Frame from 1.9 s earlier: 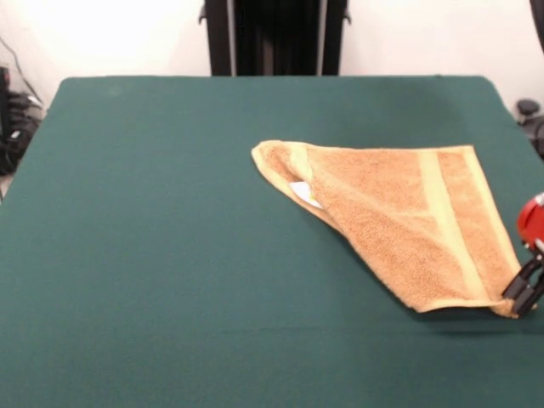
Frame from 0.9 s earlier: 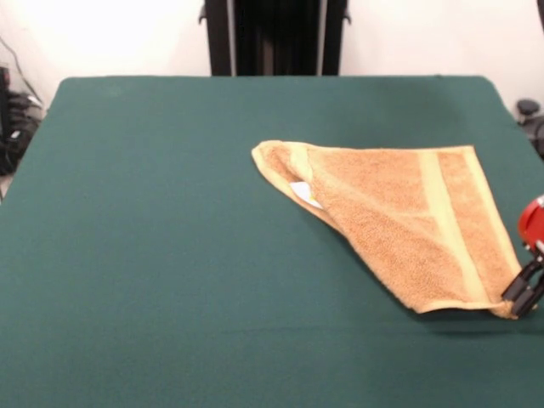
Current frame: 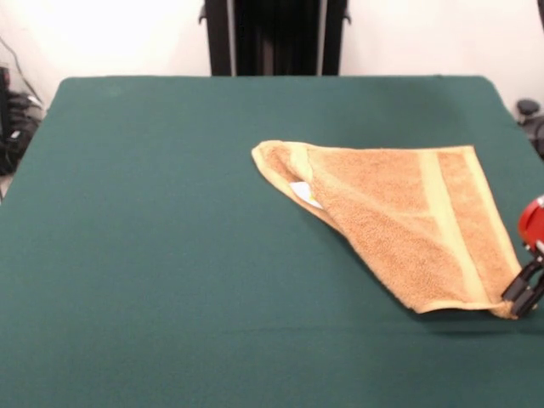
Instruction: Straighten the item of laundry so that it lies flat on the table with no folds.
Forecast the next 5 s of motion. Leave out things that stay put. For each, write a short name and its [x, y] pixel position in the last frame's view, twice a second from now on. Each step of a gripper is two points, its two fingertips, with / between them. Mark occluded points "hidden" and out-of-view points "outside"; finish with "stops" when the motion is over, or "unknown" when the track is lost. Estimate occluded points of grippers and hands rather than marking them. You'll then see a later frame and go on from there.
gripper: [512, 316]/[512, 316] [511, 312]/[511, 312] [518, 320]/[495, 290] [515, 317]/[493, 287] outside/[521, 196] outside outside outside outside outside outside

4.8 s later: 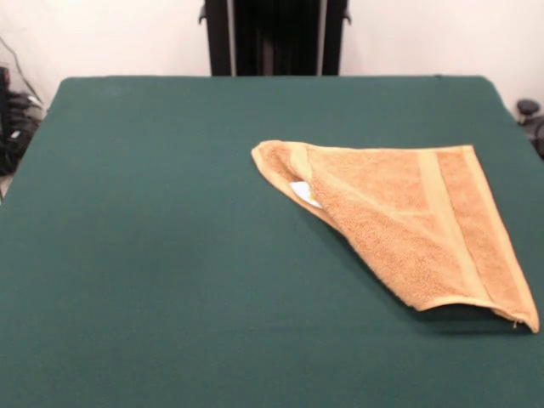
gripper: outside outside outside outside outside outside [206, 29]/[173, 23] [240, 73]/[208, 70] [275, 102]/[244, 100] [299, 109]/[268, 107] [288, 110]/[258, 107]

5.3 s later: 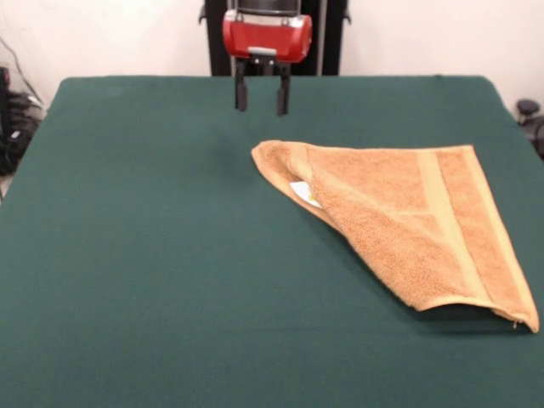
gripper: [277, 114]/[247, 110] [270, 103]/[242, 98] [278, 65]/[251, 62] [262, 33]/[234, 28] [238, 26]/[208, 19] [221, 24]/[184, 16] [211, 42]/[172, 35] [234, 94]/[194, 92] [296, 134]/[256, 141] [348, 141]/[308, 151] [347, 139]/[306, 149]

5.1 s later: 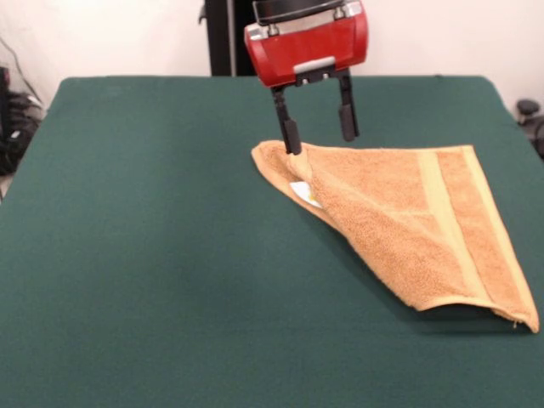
gripper: [346, 139]/[305, 149] [338, 140]/[297, 149] [323, 141]/[281, 150] [313, 151]/[272, 160] [317, 157]/[276, 165] [314, 158]/[275, 166] [284, 144]/[247, 152] [230, 147]/[196, 154] [269, 150]/[235, 158] [295, 145]/[264, 154] [302, 142]/[272, 151]

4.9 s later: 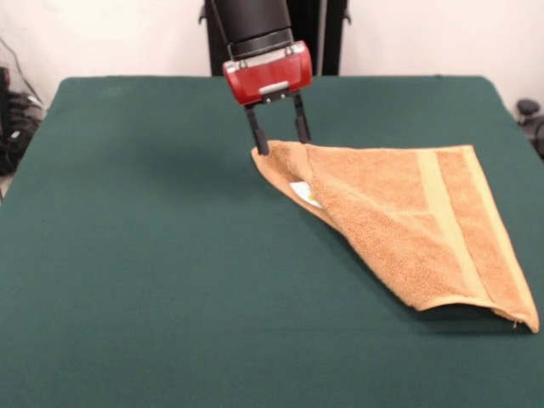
gripper: [302, 143]/[272, 151] [294, 138]/[264, 145] [276, 137]/[247, 144] [272, 137]/[243, 143] [263, 139]/[234, 144] [258, 125]/[231, 130] [261, 114]/[234, 119] [243, 97]/[214, 99] [241, 85]/[211, 87] [240, 90]/[209, 92] [245, 100]/[211, 103]

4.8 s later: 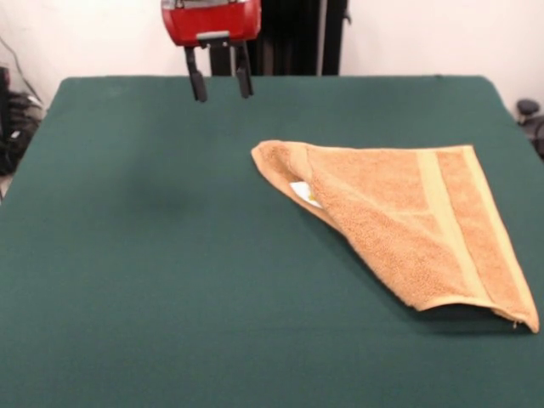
gripper: [242, 95]/[209, 97] [256, 111]/[222, 115] [306, 131]/[271, 140] [368, 138]/[334, 153] [412, 137]/[379, 155] [408, 139]/[376, 158] [373, 135]/[339, 153] [313, 134]/[277, 146] [316, 142]/[281, 155] [322, 153]/[287, 166] [302, 137]/[267, 148]

